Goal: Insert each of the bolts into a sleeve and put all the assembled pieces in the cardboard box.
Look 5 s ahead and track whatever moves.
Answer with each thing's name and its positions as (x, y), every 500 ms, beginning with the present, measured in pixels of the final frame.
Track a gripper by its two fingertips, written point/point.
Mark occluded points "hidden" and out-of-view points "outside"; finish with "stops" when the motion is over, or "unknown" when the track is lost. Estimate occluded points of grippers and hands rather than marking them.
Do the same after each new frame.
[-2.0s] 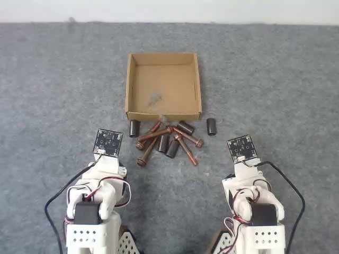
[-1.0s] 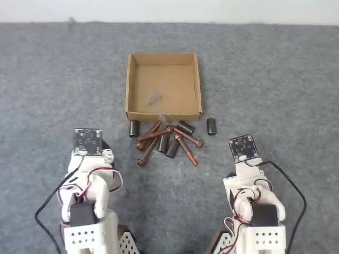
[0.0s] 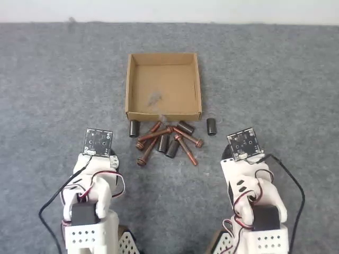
left gripper: (105, 147)/(110, 148) (107, 146)/(112, 147) (108, 150)/(113, 150) (108, 154)/(114, 154) (109, 155)/(114, 156) (109, 156)/(115, 157) (108, 156)/(118, 157) (107, 156)/(119, 157) (104, 153)/(117, 155) (119, 149)/(133, 151) (139, 145)/(152, 150)
right gripper: (230, 145)/(234, 144) (231, 137)/(236, 136) (225, 130)/(232, 128) (217, 127)/(226, 124) (212, 126)/(224, 123) (209, 126)/(222, 122) (206, 128)/(220, 123) (205, 128)/(219, 124) (206, 128)/(217, 125) (209, 127)/(219, 125) (209, 127)/(219, 125)

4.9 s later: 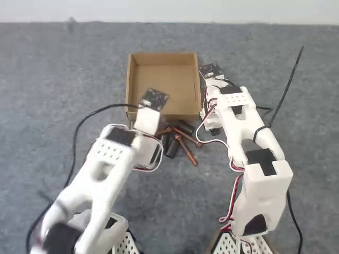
copper bolt: hidden hidden hidden (135, 151) (113, 151) (105, 150) (105, 150) (106, 149) (105, 146) (104, 143) (103, 135)
left gripper: (139, 144)/(153, 149) (139, 147)/(151, 153) (141, 149)/(150, 155) (131, 150)/(136, 156) (107, 149)/(112, 156) (99, 149)/(104, 155) (100, 148)/(104, 154) (101, 148)/(105, 154) (100, 144)/(103, 151) (99, 141)/(101, 148) (100, 132)/(100, 139)

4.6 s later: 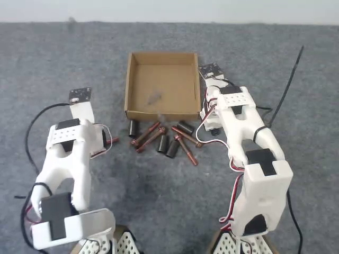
copper bolt: (103, 143) (104, 133) (104, 124) (104, 121) (104, 122) (103, 124) (104, 133) (105, 130) (106, 130) stops
left gripper: (99, 140)/(101, 147) (100, 130)/(100, 137) (102, 120)/(99, 126) (102, 116)/(99, 123) (102, 117)/(99, 124) (100, 119)/(103, 124) (100, 129)/(106, 128) (100, 125)/(106, 123) (102, 125)/(109, 124) stops

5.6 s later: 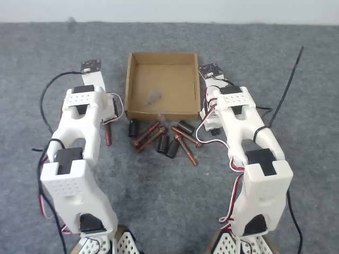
dark metal sleeve: (214, 128) (229, 121) hidden hidden (224, 74) (207, 98) (196, 121) (184, 132) (168, 141) (166, 142) (166, 142)
copper bolt: (108, 131) (110, 134) (110, 134) (110, 134) (110, 134) (110, 134) (110, 134) (111, 134) (114, 135) (117, 135) (127, 117)
left gripper: (104, 125)/(111, 125) (106, 127)/(114, 128) (106, 127)/(114, 128) (106, 127)/(114, 128) (106, 127)/(114, 128) (106, 127)/(114, 128) (106, 127)/(114, 128) (108, 127)/(115, 128) (112, 128)/(119, 129) (114, 126)/(122, 127) (125, 109)/(133, 110)
right gripper: (209, 127)/(219, 125) (224, 120)/(235, 119) (230, 93)/(240, 92) (228, 75)/(239, 74) (218, 74)/(229, 72) (202, 98)/(213, 96) (190, 122)/(202, 118) (179, 134)/(190, 128) (163, 144)/(173, 136) stops

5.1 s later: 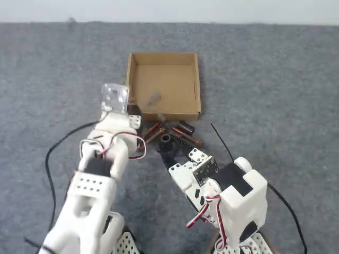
copper bolt: (130, 113) (133, 103) (143, 104) (152, 111) (157, 116) (157, 117) (156, 119) stops
left gripper: (128, 105)/(135, 106) (130, 96)/(138, 96) (140, 96)/(148, 97) (150, 103)/(158, 104) (156, 108)/(164, 110) (156, 110)/(164, 112) (155, 112)/(163, 114) stops

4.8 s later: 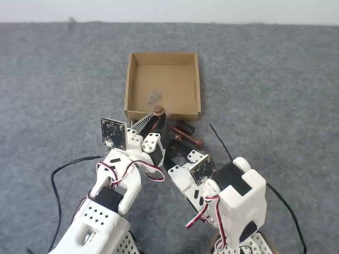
copper bolt: (155, 121) (155, 121) (159, 123) (156, 122) (156, 123) (157, 124) (158, 127) (160, 134) (164, 140) (167, 144) (168, 144)
left gripper: (154, 113)/(162, 115) (154, 113)/(162, 115) (158, 115)/(166, 117) (154, 115)/(163, 117) (154, 115)/(162, 117) (154, 117)/(163, 118) (155, 119)/(164, 121) (157, 127)/(165, 129) (159, 131)/(176, 138) (149, 133)/(182, 144) (120, 132)/(162, 139)

